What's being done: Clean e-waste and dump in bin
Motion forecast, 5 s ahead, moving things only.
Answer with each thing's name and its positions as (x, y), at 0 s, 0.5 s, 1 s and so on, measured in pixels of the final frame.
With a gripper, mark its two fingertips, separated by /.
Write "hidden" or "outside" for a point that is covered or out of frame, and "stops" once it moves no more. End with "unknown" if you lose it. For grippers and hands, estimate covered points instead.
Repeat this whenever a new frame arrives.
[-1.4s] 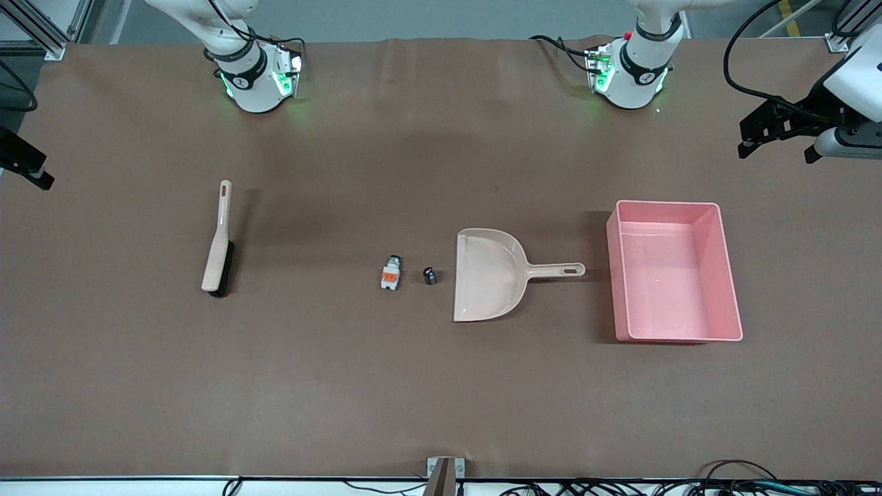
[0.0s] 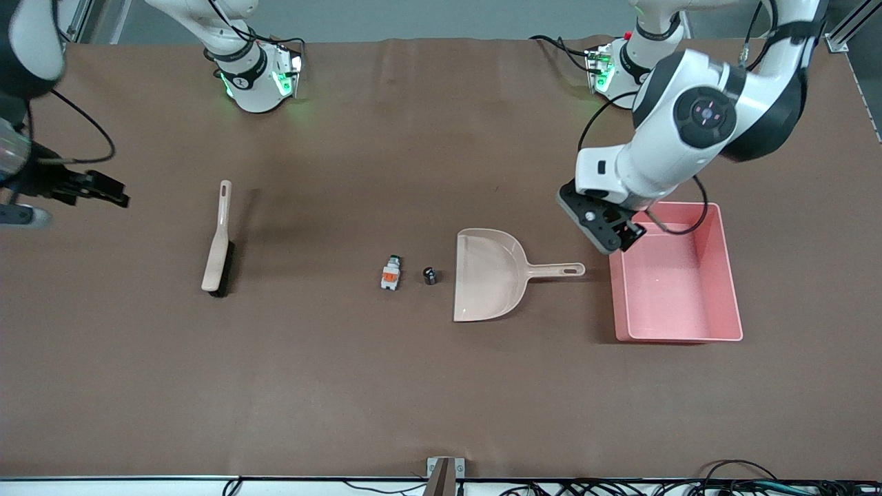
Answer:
beige hand brush: (219, 247) (219, 247) (219, 247) (219, 247) (219, 247) (219, 247) (219, 247) (220, 247) (222, 247) (228, 254) (289, 254)
robot's left gripper: (572, 209)/(603, 244) (538, 233)/(555, 265) (532, 252)/(541, 280) (531, 257)/(537, 283) (530, 266)/(533, 289) (529, 270)/(531, 287) (528, 273)/(529, 285) (527, 269)/(528, 281) (525, 268)/(525, 280) stops
robot's right gripper: (79, 200)/(126, 202) (142, 217)/(181, 219) (186, 217)/(222, 217) (196, 217)/(230, 217) (202, 218)/(232, 217) (208, 218)/(234, 217) (213, 219)/(235, 218) (218, 219)/(232, 219) (220, 219)/(230, 219) (217, 228)/(227, 228) (284, 231)/(293, 232)

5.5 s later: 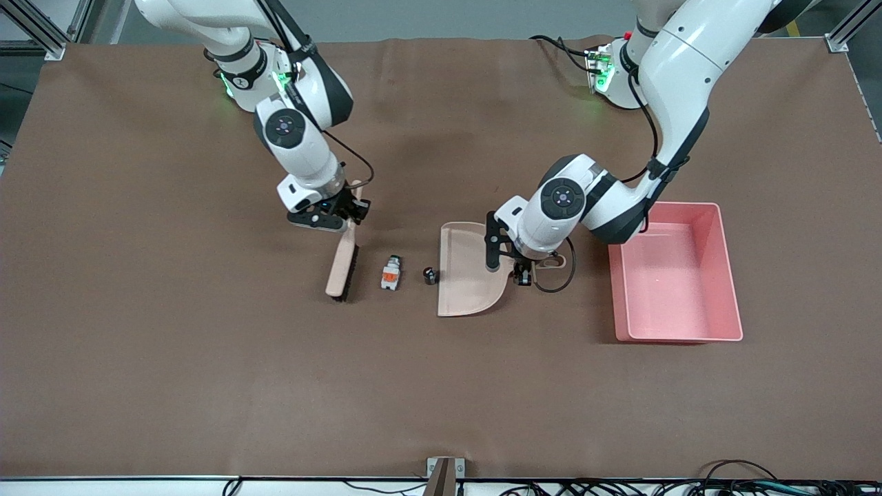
beige hand brush: (347, 251) (365, 249) (391, 241) (409, 242) (422, 244) (435, 245) (436, 245) (422, 254) (392, 275) (358, 292) (311, 301)
beige dustpan: (481, 267) (481, 270) (473, 266) (473, 266) (471, 267) (470, 267) (470, 267) (470, 267) (466, 271) (463, 274) (461, 278)
white and orange electronic part: (391, 273) (391, 273) (401, 271) (415, 271) (425, 274) (437, 277) (442, 280) (440, 282) (436, 284) (434, 286) (435, 292)
small black capacitor: (430, 276) (430, 276) (425, 274) (429, 276) (445, 277) (460, 268) (466, 245) (467, 242) (463, 253) (455, 267) (451, 272)
robot's left gripper: (513, 263)/(513, 276) (515, 265)/(515, 277) (507, 261)/(507, 273) (507, 262)/(507, 273) (504, 264)/(505, 276) (504, 264)/(505, 276) (504, 267)/(504, 273) (504, 268)/(504, 274) (500, 276)/(500, 280) (497, 280)/(497, 284) (492, 287)/(492, 291)
robot's right gripper: (349, 221)/(358, 222) (367, 221)/(377, 223) (393, 213)/(403, 214) (411, 214)/(420, 215) (429, 214)/(438, 216) (440, 216)/(450, 218) (445, 210)/(455, 212) (431, 222)/(441, 225) (400, 240)/(410, 243) (365, 258)/(375, 261) (320, 270)/(330, 272)

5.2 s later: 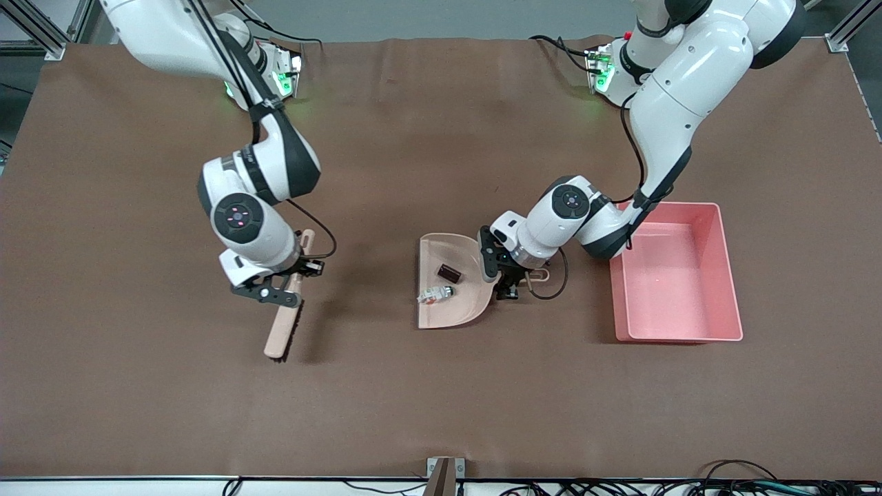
beige hand brush: (289, 304) (242, 307) (201, 286) (168, 261) (177, 249) (198, 244) (214, 246) stops
beige dustpan: (460, 280) (450, 286) (439, 289) (433, 294) (445, 303) (470, 315) (513, 327) (552, 331) (579, 328) (626, 323) (670, 314)
white and orange electronic part: (436, 295) (428, 304) (416, 303) (414, 293) (432, 292) (460, 297) (500, 307) (537, 310) (565, 308) (613, 303) (658, 294)
small black capacitor: (449, 274) (448, 258) (438, 262) (433, 266) (442, 272) (465, 280) (503, 288) (539, 291) (567, 288) (616, 282) (664, 275)
robot's left gripper: (491, 288)/(491, 292) (480, 288)/(480, 290) (470, 290)/(470, 291) (465, 293)/(465, 294) (476, 301)/(476, 301) (505, 305)/(505, 305) (547, 314)/(547, 315) (596, 317)/(596, 318) (617, 313)/(617, 314) (666, 316)/(666, 317) (714, 312)/(714, 312)
robot's right gripper: (296, 270)/(307, 273) (247, 271)/(258, 273) (205, 251)/(217, 253) (175, 228)/(186, 230) (182, 217)/(192, 219) (204, 211)/(214, 213) (215, 217)/(224, 219) (218, 222)/(228, 223) (198, 229)/(228, 233) (181, 242)/(217, 247) (100, 212)/(148, 219)

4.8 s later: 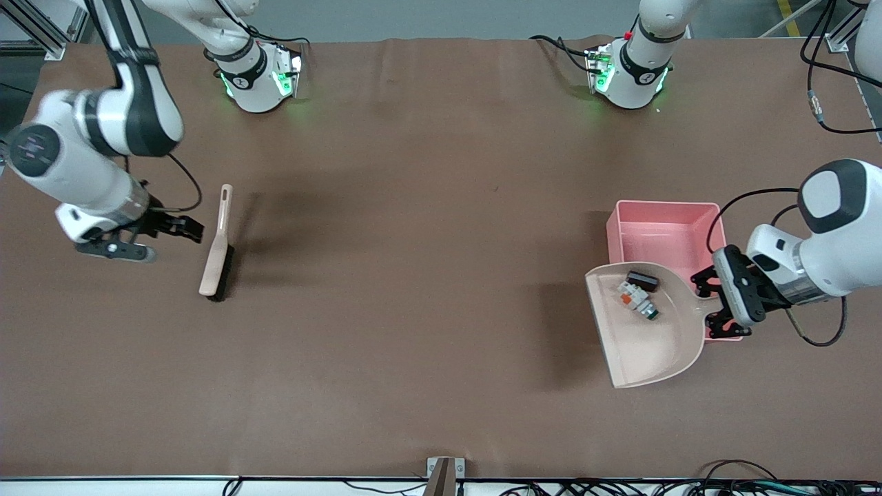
beige dustpan: (650, 321) (692, 306) (726, 284) (736, 279) (741, 275) (740, 275) (669, 293) (587, 305) (525, 301) (513, 297) (506, 295)
white and orange electronic part: (638, 300) (679, 286) (714, 266) (724, 263) (664, 284) (632, 295) hidden hidden hidden hidden (630, 296)
small black capacitor: (642, 280) (687, 269) (723, 250) (730, 249) (679, 274) (640, 294) hidden hidden hidden hidden (637, 296)
robot's left gripper: (692, 314)/(692, 315) (733, 306)/(733, 307) (767, 286)/(767, 287) (780, 283)/(780, 283) (790, 280)/(790, 280) (790, 279)/(790, 279) (712, 298)/(712, 298) (626, 315)/(626, 316) (553, 308)/(553, 309) (542, 301)/(542, 302) (541, 298)/(541, 299)
robot's right gripper: (156, 234)/(196, 239) (29, 178)/(87, 188) (21, 179)/(82, 188) (20, 182)/(82, 185) (22, 178)/(85, 180) (25, 174)/(87, 176) (24, 174)/(87, 176) (24, 174)/(87, 176) (29, 174)/(92, 176) stops

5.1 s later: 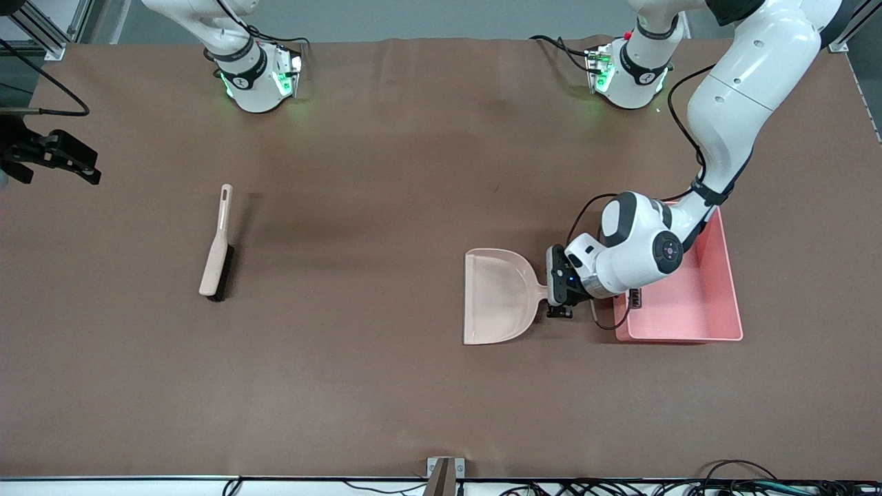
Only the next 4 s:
robot's left gripper: (541, 299)/(541, 300) (541, 295)/(542, 305) (554, 288)/(564, 326) (570, 281)/(597, 319) (642, 254)/(687, 275) (733, 219)/(789, 227) (740, 188)/(797, 190) (729, 176)/(787, 180) (730, 169)/(788, 173)
robot's right gripper: (34, 178)/(96, 179) (29, 180)/(92, 181) (13, 183)/(76, 187) (8, 194)/(70, 198) (13, 194)/(75, 198) (2, 193)/(64, 197) (1, 192)/(62, 196) outside/(52, 196) outside/(54, 196)

